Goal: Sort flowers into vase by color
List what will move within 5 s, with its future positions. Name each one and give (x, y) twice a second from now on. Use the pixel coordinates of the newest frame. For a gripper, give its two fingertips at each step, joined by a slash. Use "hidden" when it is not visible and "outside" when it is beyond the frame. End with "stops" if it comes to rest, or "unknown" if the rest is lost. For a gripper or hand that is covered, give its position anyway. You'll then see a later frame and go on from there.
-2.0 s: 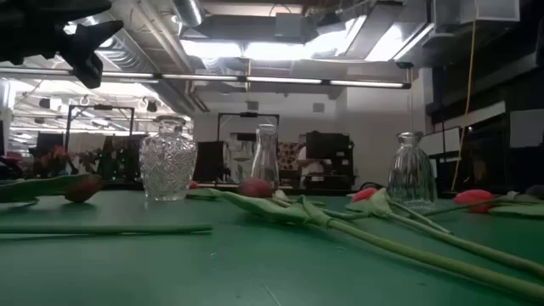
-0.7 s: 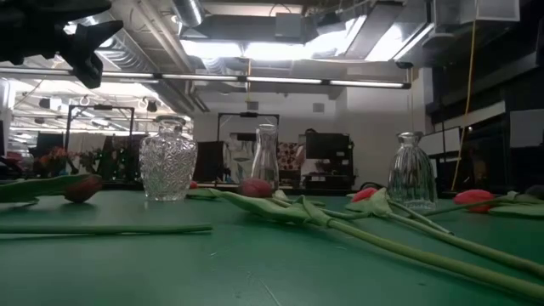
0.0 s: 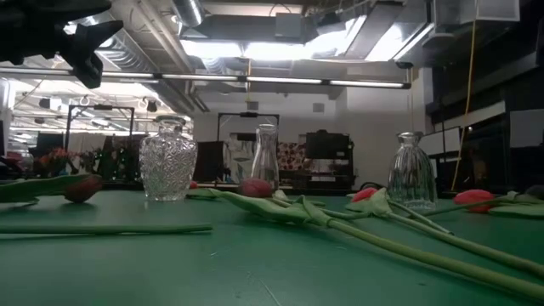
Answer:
robot's left gripper: (120, 22)/(109, 6) (120, 22)/(109, 6) (120, 22)/(109, 6) (120, 16)/outside outside outside outside outside outside outside outside
robot's right gripper: outside outside outside outside outside (470, 34)/(465, 41) outside outside outside outside outside/(414, 21)

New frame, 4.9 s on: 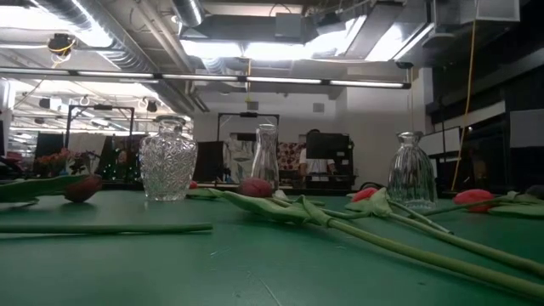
dark tulip with green stem: (497, 202) (497, 202) (497, 202) (497, 202) (497, 202) (484, 198) (484, 179) (484, 125) (435, 96) (390, 69) (361, 55)
red tulip with long stem: (427, 226) (427, 226) (427, 226) (427, 226) (427, 226) (367, 214) (364, 216) (367, 192) (365, 209) (364, 223) (365, 223)
dark tulip with green stem: (398, 207) (398, 207) (398, 207) (398, 207) (398, 207) (379, 202) (374, 194) (361, 136) (326, 165) (294, 189) (275, 193)
robot's left gripper: outside (197, 5)/outside (199, 20)/(200, 5) (198, 21)/(200, 6) (197, 22)/(199, 8) (197, 22)/(199, 8) (197, 22)/(199, 8) (197, 22)/(199, 8) (197, 22)/(199, 8) (199, 25)/(201, 12) (201, 25)/(207, 16)
robot's right gripper: outside (445, 91)/(425, 106) (517, 183)/(486, 179) (517, 193)/(490, 187) (522, 219)/(497, 209) (507, 213)/(506, 212) (506, 187)/(503, 186) (490, 129)/(488, 128) (432, 84)/(430, 83) (404, 67)/(403, 66) (369, 47)/(368, 45)

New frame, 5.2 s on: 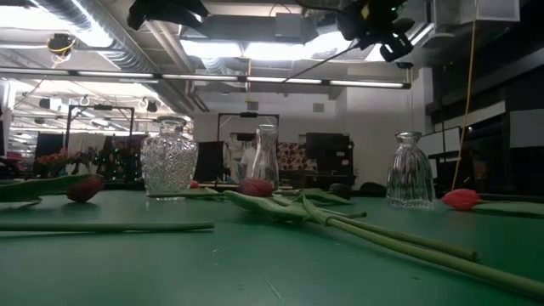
dark tulip with green stem: (350, 49) (338, 51) (332, 61) (324, 66) (317, 64) (311, 61) (305, 63) (308, 66) (289, 53) (270, 39) (257, 26)
robot's left gripper: (201, 26)/(207, 16) (208, 16)/(211, 2) outside outside outside outside outside outside outside (229, 13)/outside (242, 39)/(239, 24)
robot's right gripper: (364, 46)/(363, 44) (345, 52)/(343, 50) (336, 61)/(335, 60) (334, 59)/(333, 58) (330, 57)/(329, 56) (321, 58)/(319, 56) (313, 55)/(312, 54) (315, 60)/(313, 58) (308, 46)/(306, 44) (286, 22)/(284, 20) (275, 11)/(273, 9)

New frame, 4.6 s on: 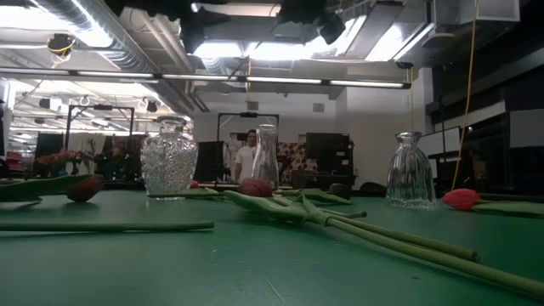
dark tulip with green stem: (266, 37) (255, 24) (247, 18) (244, 20) (239, 21) (235, 24) (233, 28) (232, 29) (234, 33) (238, 39) (242, 45)
robot's left gripper: (231, 18)/(228, 3) (244, 35)/(240, 19) (245, 22)/(241, 4) (246, 23)/(241, 6) (242, 31)/(238, 13) (238, 37)/(234, 21) (236, 32)/(235, 26) (236, 26)/(234, 20) (241, 31)/(239, 25) (244, 35)/(244, 34) (247, 46)/(247, 45)
robot's right gripper: (283, 19)/(281, 17) (271, 8)/(269, 5) (261, 4)/(260, 1) (256, 7)/(255, 4) (254, 5)/(253, 2) (252, 5)/(251, 2) (248, 1)/outside outside (245, 2)/outside (248, 5)/(246, 0) (254, 18)/outside

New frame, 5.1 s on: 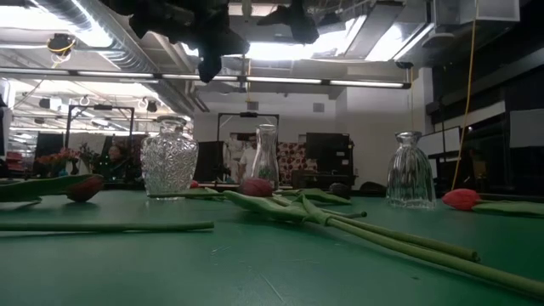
dark tulip with green stem: (243, 47) (247, 38) (240, 28) (209, 19) (196, 23) (197, 27) stops
robot's left gripper: (248, 50)/(248, 49) (253, 50)/(253, 50) (258, 27)/(258, 26) outside (202, 11)/(202, 10) (201, 17)/(201, 16) (201, 17)/(201, 16) (202, 16)/(202, 15) (202, 16)/(202, 15) (202, 16)/(202, 15) (202, 21)/(202, 20)
robot's right gripper: (261, 22)/outside (289, 23)/(291, 12) (365, 1)/(350, 17) outside outside/(397, 12) (410, 9)/(394, 23) (410, 12)/(393, 26) (407, 32)/(393, 43) stops

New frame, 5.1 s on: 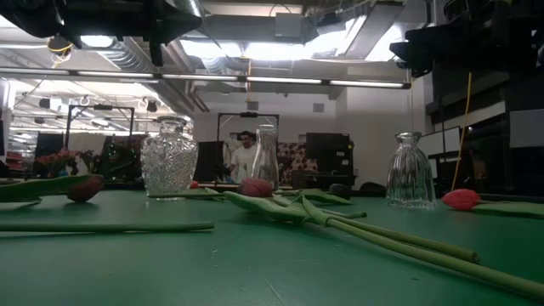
dark tulip with green stem: (195, 28) (196, 30) (216, 44) (234, 68) (239, 77) (241, 82) (240, 82) (243, 79) (252, 73) (252, 65) (253, 55)
robot's left gripper: (202, 22)/(202, 21) (203, 24)/(203, 23) (226, 49)/(227, 49) (245, 77)/(246, 76) (246, 81)/(247, 80) (245, 83)/(248, 80) (245, 84)/(247, 81) (247, 82)/(247, 82) (258, 75)/(258, 75) (257, 66)/(257, 66) (259, 56)/(259, 56)
robot's right gripper: (407, 32)/(392, 44) (407, 34)/(392, 46) (407, 35)/(392, 47) (407, 35)/(392, 48) (407, 36)/(392, 49) (407, 36)/(392, 49) (407, 39)/(392, 52) (407, 40)/(392, 53) (404, 42)/(391, 55) stops

